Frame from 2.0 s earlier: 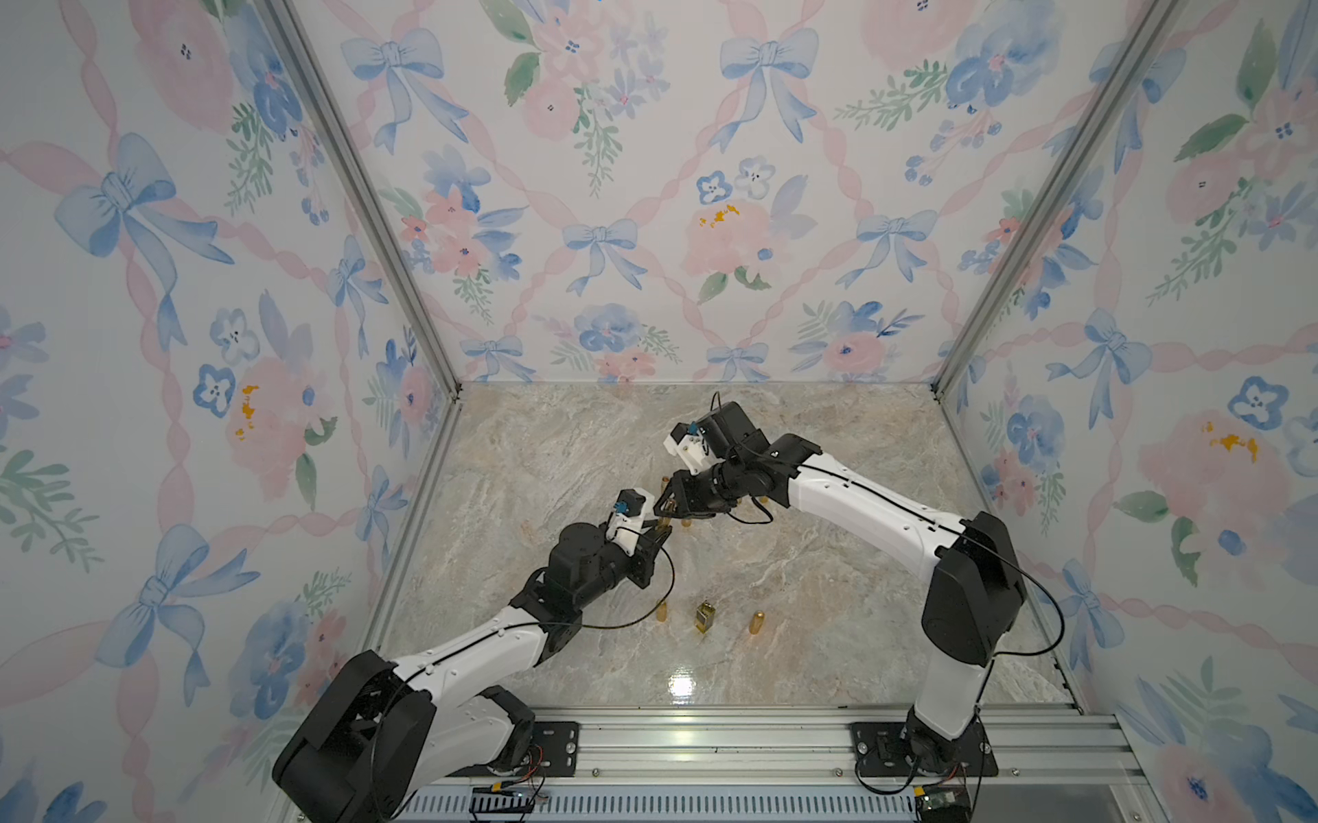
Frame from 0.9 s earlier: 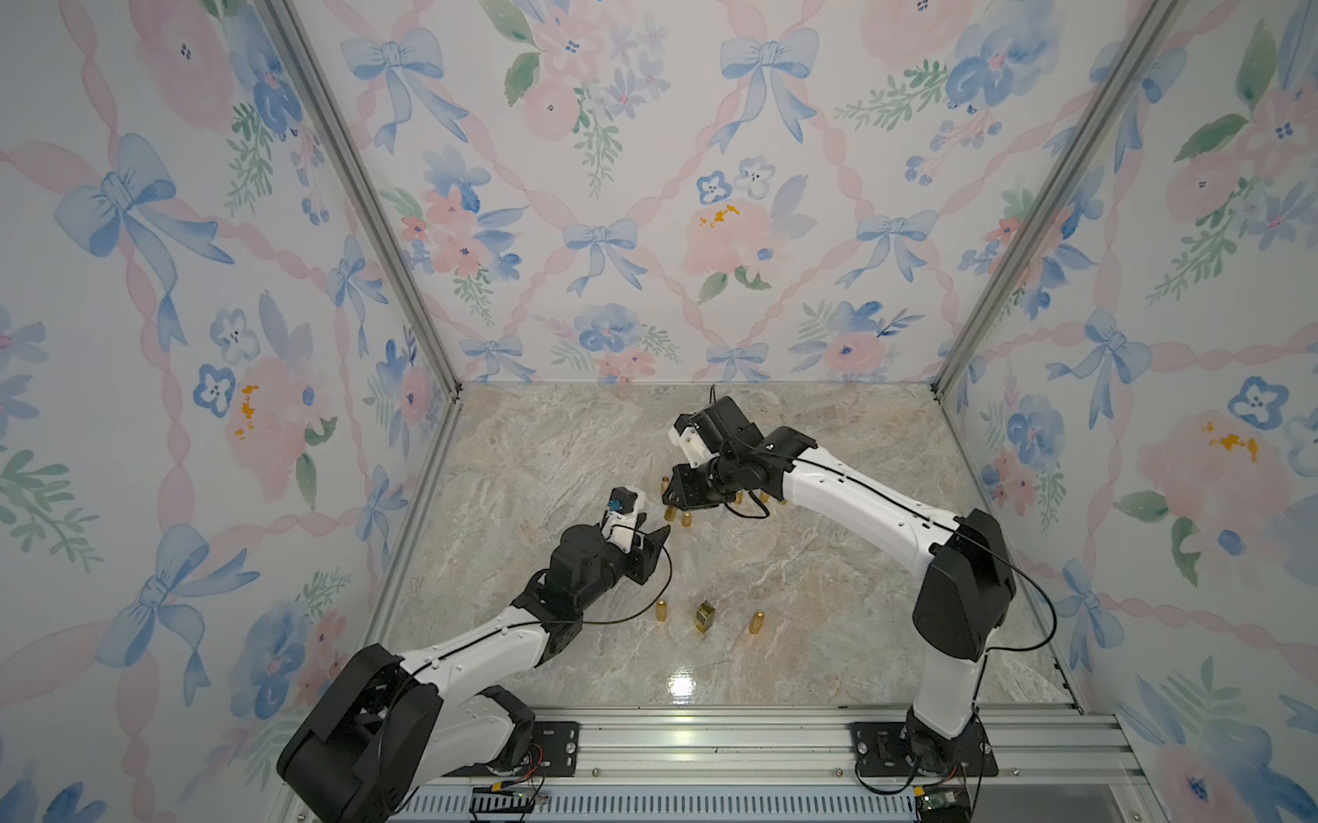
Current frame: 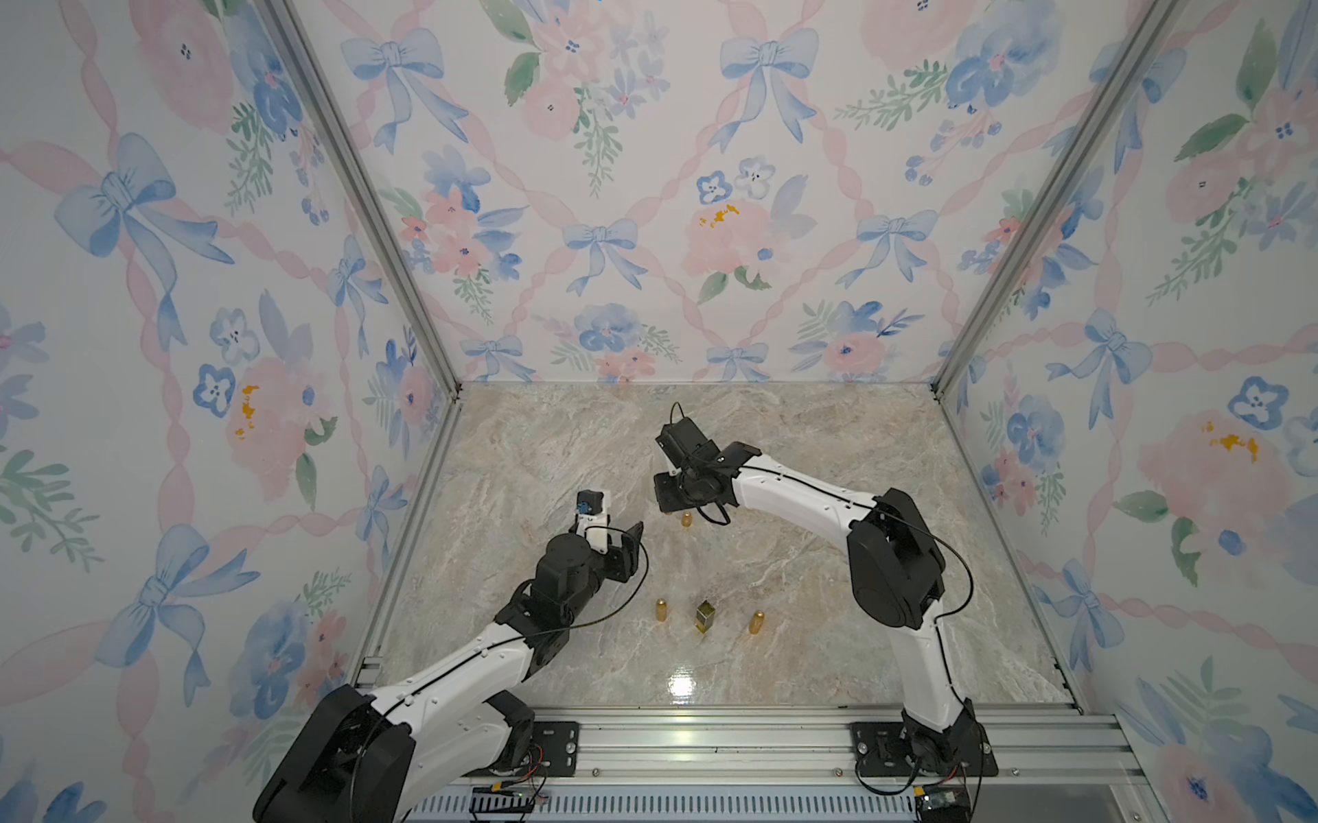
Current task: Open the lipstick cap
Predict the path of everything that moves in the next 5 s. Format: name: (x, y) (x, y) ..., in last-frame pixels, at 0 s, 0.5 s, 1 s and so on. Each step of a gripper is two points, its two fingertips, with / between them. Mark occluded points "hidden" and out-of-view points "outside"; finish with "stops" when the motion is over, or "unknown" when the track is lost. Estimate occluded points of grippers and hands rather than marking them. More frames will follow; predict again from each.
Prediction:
robot's left gripper: (609, 518)/(642, 525) (602, 517)/(645, 526) (597, 516)/(647, 526) (597, 517)/(646, 527) (597, 516)/(646, 526) (606, 519)/(653, 531) (638, 529)/(682, 551) (661, 555)/(704, 585) stops
robot's right gripper: (661, 497)/(669, 496) (654, 496)/(662, 494) (656, 508)/(664, 506) (655, 510)/(664, 507) (652, 512)/(668, 506) (668, 497)/(695, 489) (731, 537)/(769, 533) (740, 612)/(780, 613) (737, 621)/(765, 622) (748, 622)/(763, 622) (751, 616)/(761, 615)

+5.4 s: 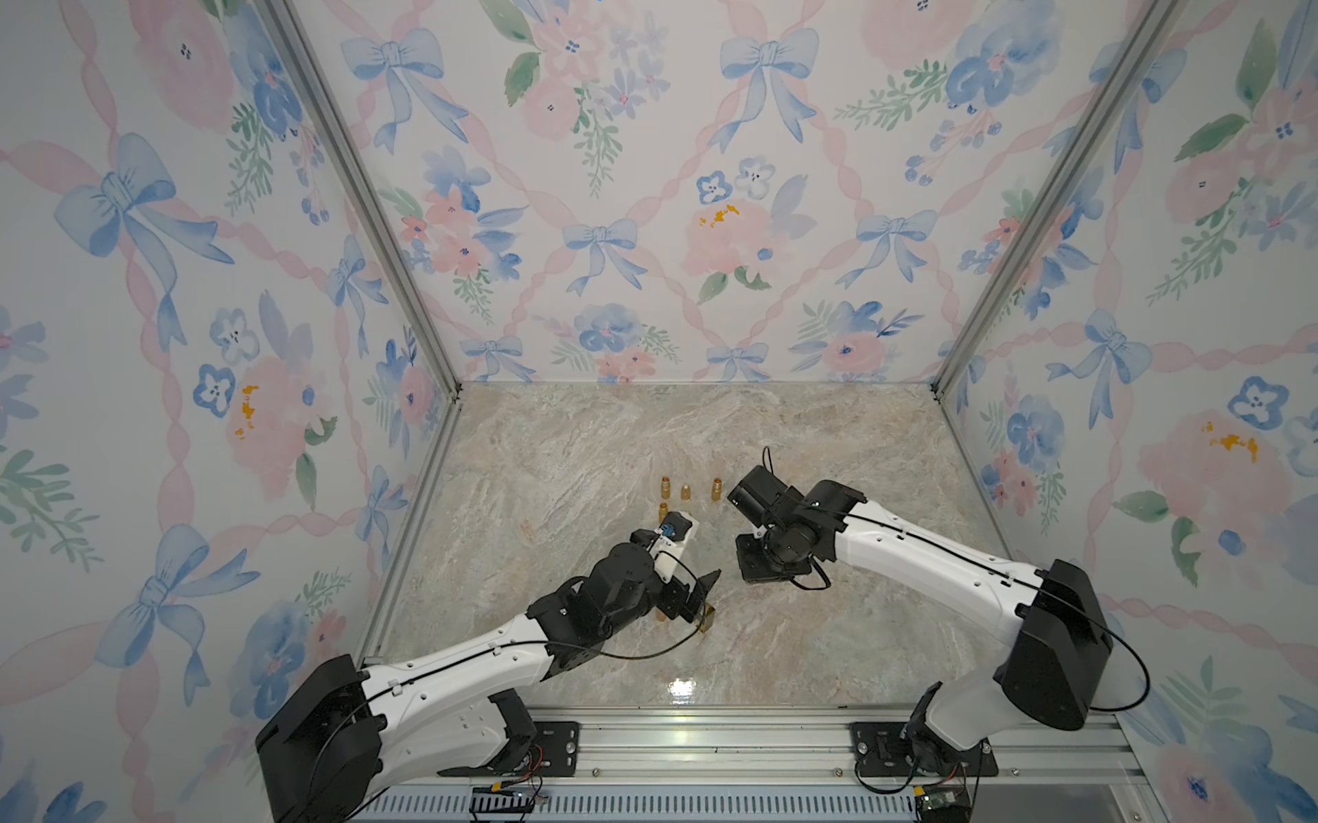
gold lipstick tube: hidden (745, 558) (734, 550) (732, 548) (732, 546) (730, 545) (727, 544) (722, 541) (721, 535) (722, 531) (711, 527)
gold lipstick cap: hidden (748, 551) (739, 543) (738, 539) (738, 536) (735, 535) (731, 535) (728, 532) (728, 527) (732, 520) (754, 506)
robot's left gripper: (674, 537)/(718, 573) (706, 543)/(731, 576) (729, 552)/(736, 565) (730, 552)/(735, 560) (723, 556)/(728, 564) (721, 554)/(726, 561) (718, 552)/(724, 559) (715, 547)/(721, 555) (716, 538)/(722, 546) (718, 531)/(724, 539) (701, 535)/(707, 543)
robot's right gripper: (749, 572)/(759, 571) (744, 549)/(753, 549) (730, 546)/(739, 547) (726, 541)/(738, 543) (728, 532)/(745, 534) (726, 533)/(740, 534) (723, 537)/(733, 537) (725, 531)/(732, 531) (728, 521)/(735, 522) (732, 514)/(739, 515) (750, 501)/(756, 503)

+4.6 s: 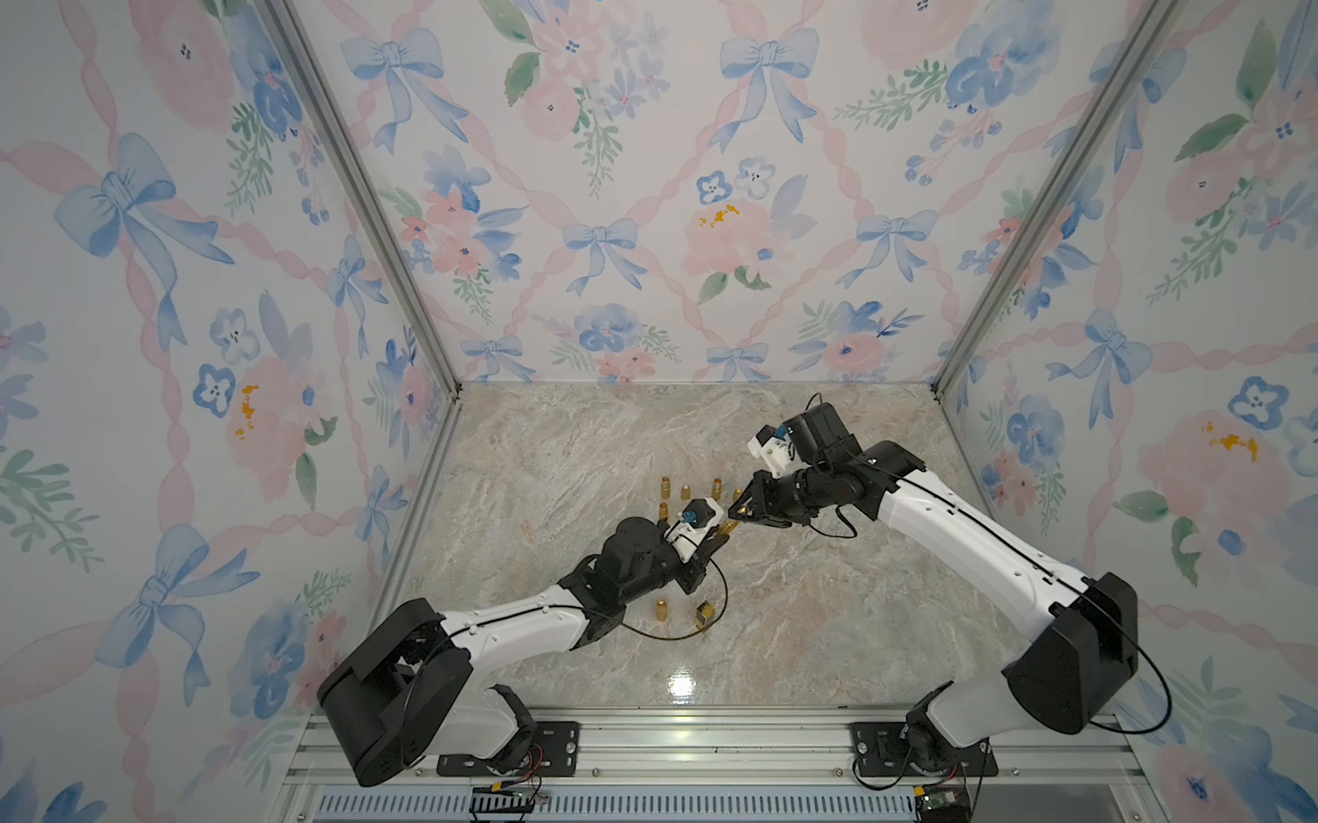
gold lipstick tube: (723, 531) (707, 524) (695, 516) (687, 510) (685, 508) (684, 507) (685, 509) (693, 514) (705, 523) stops
robot's left gripper: (718, 530)/(724, 538) (690, 539)/(696, 545) (680, 528)/(687, 534) (680, 516)/(688, 522) (677, 516)/(685, 522) (676, 516)/(684, 522) (675, 516)/(683, 522) (686, 524)/(693, 531) (699, 533)/(705, 540) stops
robot's right gripper: (733, 513)/(740, 514) (757, 497)/(764, 499) (759, 515)/(766, 516) (744, 527)/(752, 527) (739, 524)/(746, 523) (733, 525)/(747, 524) (729, 517)/(757, 516) (734, 502)/(760, 507) (713, 513)/(732, 521) (702, 520)/(718, 527) (703, 525)/(712, 528)

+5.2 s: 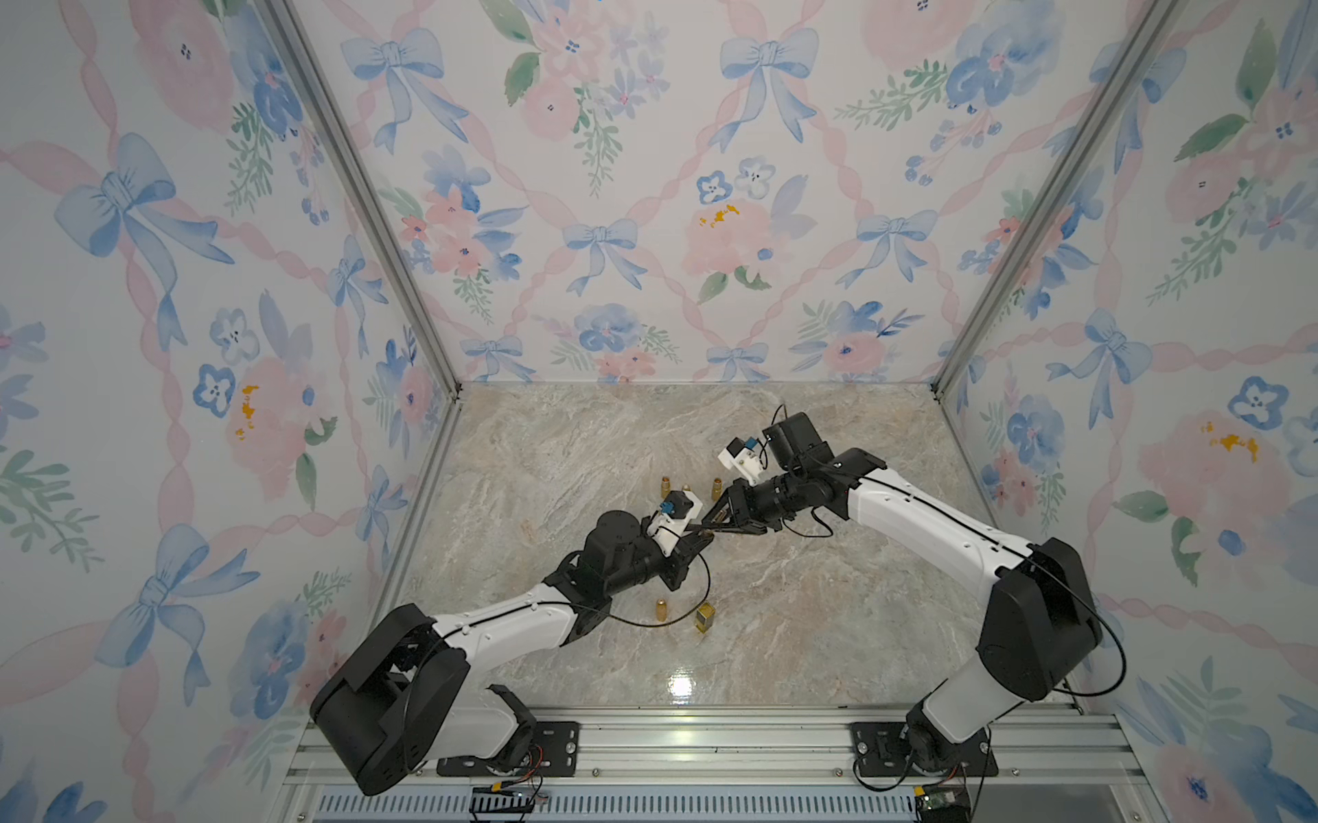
robot's left gripper: (705, 530)/(711, 537) (705, 529)/(712, 536) (684, 517)/(710, 540) (650, 516)/(694, 544) (641, 517)/(688, 540) (641, 518)/(687, 541) (639, 518)/(686, 540) (628, 512)/(677, 531) (591, 513)/(644, 519) (573, 527)/(626, 526) (567, 531)/(619, 527)
robot's right gripper: (703, 525)/(711, 528) (706, 524)/(713, 525) (717, 511)/(724, 512) (719, 517)/(727, 516) (713, 513)/(720, 511) (713, 516)/(721, 514) (711, 518)/(725, 514) (706, 512)/(729, 506) (688, 531)/(718, 518) (655, 597)/(685, 580) (650, 611)/(671, 600)

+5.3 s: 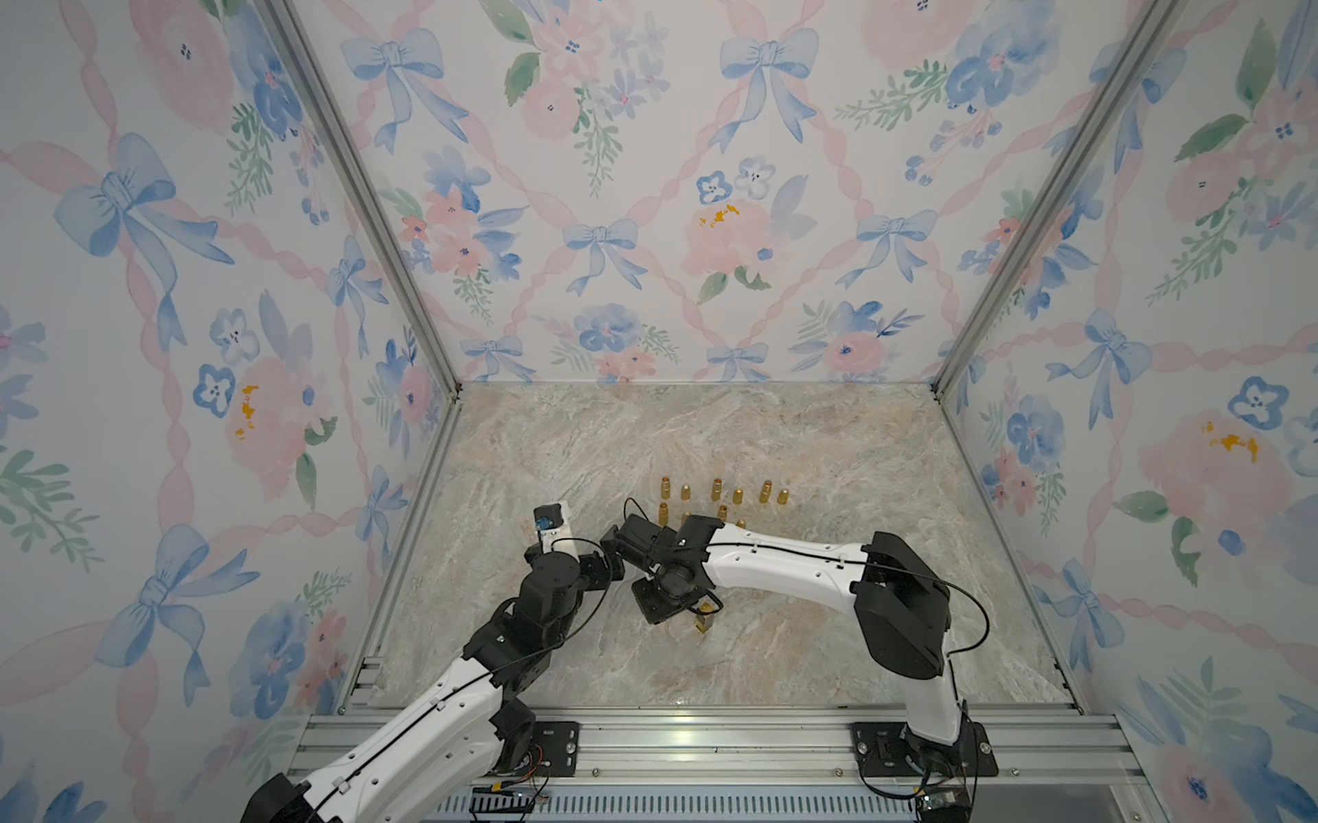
gold lipstick cap: hidden hidden hidden (711, 535) (728, 535) (732, 534) (734, 533) (735, 532) (735, 531) (736, 529) (744, 522)
robot's left gripper: (564, 534)/(617, 529) (560, 536)/(613, 530) (564, 532)/(617, 528) (619, 510)/(668, 528) (700, 533)/(722, 562) (727, 540)/(737, 558) (730, 542)/(734, 550) stops
robot's right gripper: (650, 613)/(666, 604) (655, 613)/(665, 608) (658, 602)/(667, 598) (706, 535)/(715, 533) (729, 533)/(738, 532) (728, 538)/(737, 538) (729, 537)/(739, 538) (733, 533)/(745, 533) stops

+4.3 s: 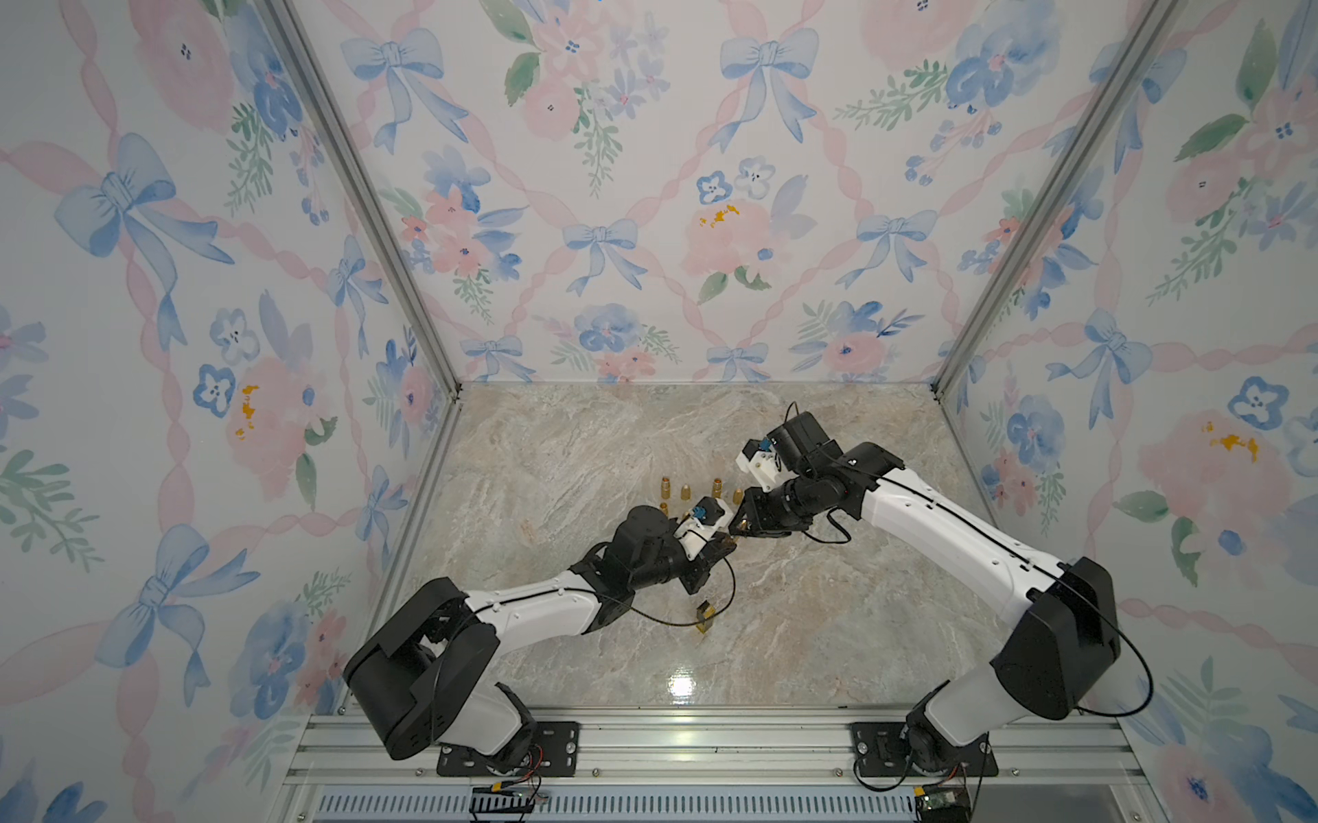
gold lipstick cap: (735, 531) (737, 527) (753, 514) (766, 504) hidden hidden hidden hidden hidden hidden hidden
robot's right gripper: (732, 530)/(740, 530) (734, 526)/(742, 526) (740, 515)/(748, 516) (774, 505)/(783, 506) (786, 523)/(795, 525) (785, 524)/(794, 525) (778, 524)/(793, 526) (777, 510)/(804, 512) (741, 514)/(768, 516) (723, 520)/(742, 522) (720, 520)/(731, 521)

